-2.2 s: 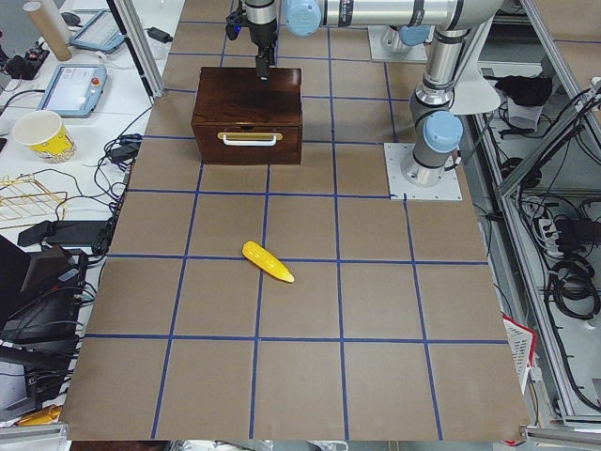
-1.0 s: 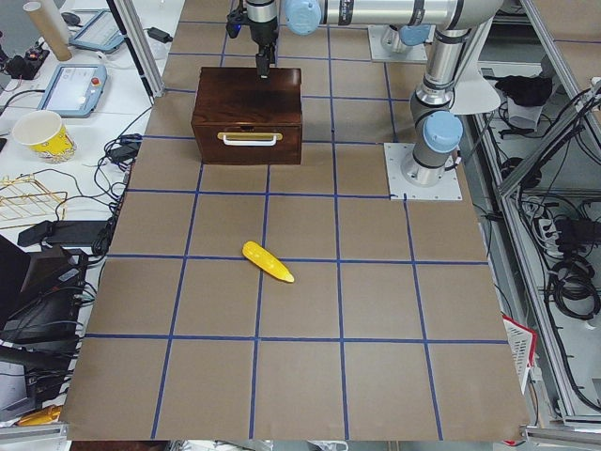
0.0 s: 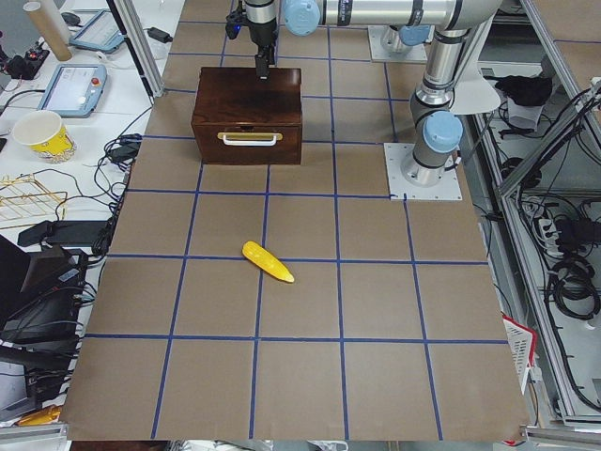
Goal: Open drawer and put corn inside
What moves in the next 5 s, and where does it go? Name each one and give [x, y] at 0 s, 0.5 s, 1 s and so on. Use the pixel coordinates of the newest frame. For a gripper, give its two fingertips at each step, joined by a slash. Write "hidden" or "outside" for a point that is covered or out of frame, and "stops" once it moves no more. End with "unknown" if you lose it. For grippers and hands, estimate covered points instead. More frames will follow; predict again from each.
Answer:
robot's left gripper: [266, 85]/[271, 67] [264, 87]/[269, 68] [260, 111]/[263, 91] [256, 144]/[261, 121] [248, 162]/[254, 137] [246, 166]/[252, 141] [243, 169]/[249, 145] stops

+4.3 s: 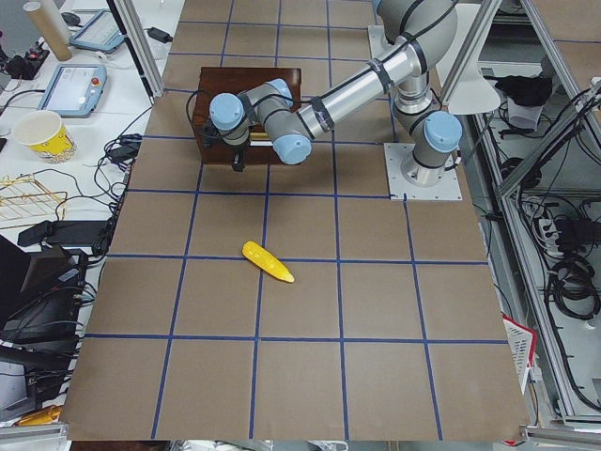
wooden drawer with white handle: [249, 116] [249, 118] [249, 119] [249, 120] [249, 124] [248, 128] [248, 132] [247, 136] [247, 140] [246, 146] [246, 150]
robot's left gripper: [242, 166]/[246, 141] [243, 169]/[247, 143] [242, 170]/[246, 145] [241, 173]/[246, 148] [237, 175]/[243, 151] [236, 180]/[243, 156] [234, 185]/[241, 161] [234, 192]/[242, 167] [230, 194]/[239, 169] [230, 202]/[239, 177] [228, 204]/[237, 179]

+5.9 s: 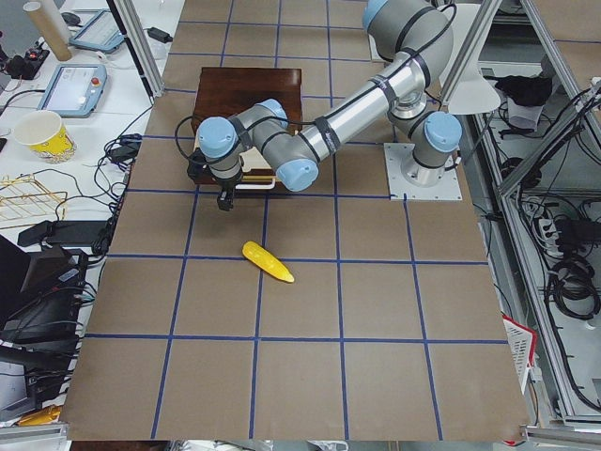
yellow corn cob: [267, 261] [267, 261] [267, 261] [267, 261] [267, 261] [267, 261] [267, 261] [266, 261] [262, 260] [258, 258] [253, 246]
robot's left gripper: [230, 207]/[238, 181] [230, 211]/[240, 185] [239, 233]/[255, 209] [246, 245]/[267, 224] [252, 258]/[274, 238] [254, 265]/[275, 245] [255, 267]/[276, 248] [256, 270]/[277, 252] [264, 271]/[276, 261] [261, 269]/[270, 261] [251, 259]/[259, 252]

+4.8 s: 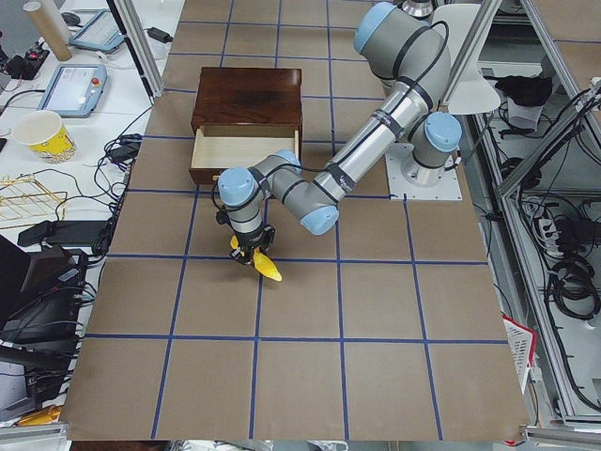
yellow corn cob: [255, 257] [249, 223] [242, 189] [238, 160] [243, 146] [247, 139] [250, 146] [249, 151] [247, 156] stops
robot's left gripper: [252, 264]/[262, 256] [248, 246]/[254, 240] [239, 203]/[244, 197] [239, 166]/[243, 160] [244, 145]/[246, 139] [252, 144]/[254, 138] [255, 152]/[256, 145] [252, 160]/[253, 154] [250, 163]/[252, 154] [245, 163]/[250, 141] [241, 140]/[245, 118]

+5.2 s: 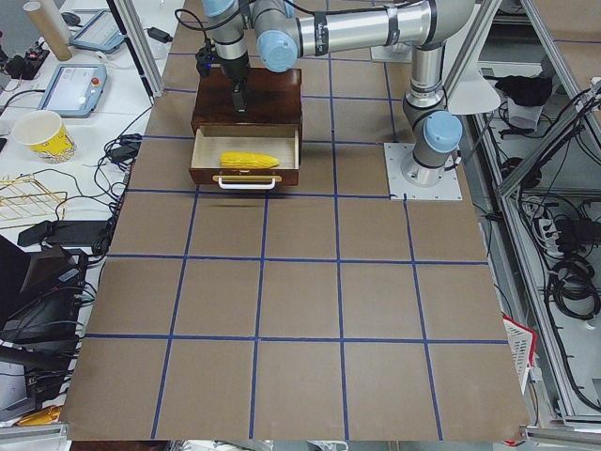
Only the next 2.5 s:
robot's left gripper: [244, 118]/[246, 97] [257, 92]/[258, 72] [268, 90]/[269, 70] [277, 86]/[277, 66] stops

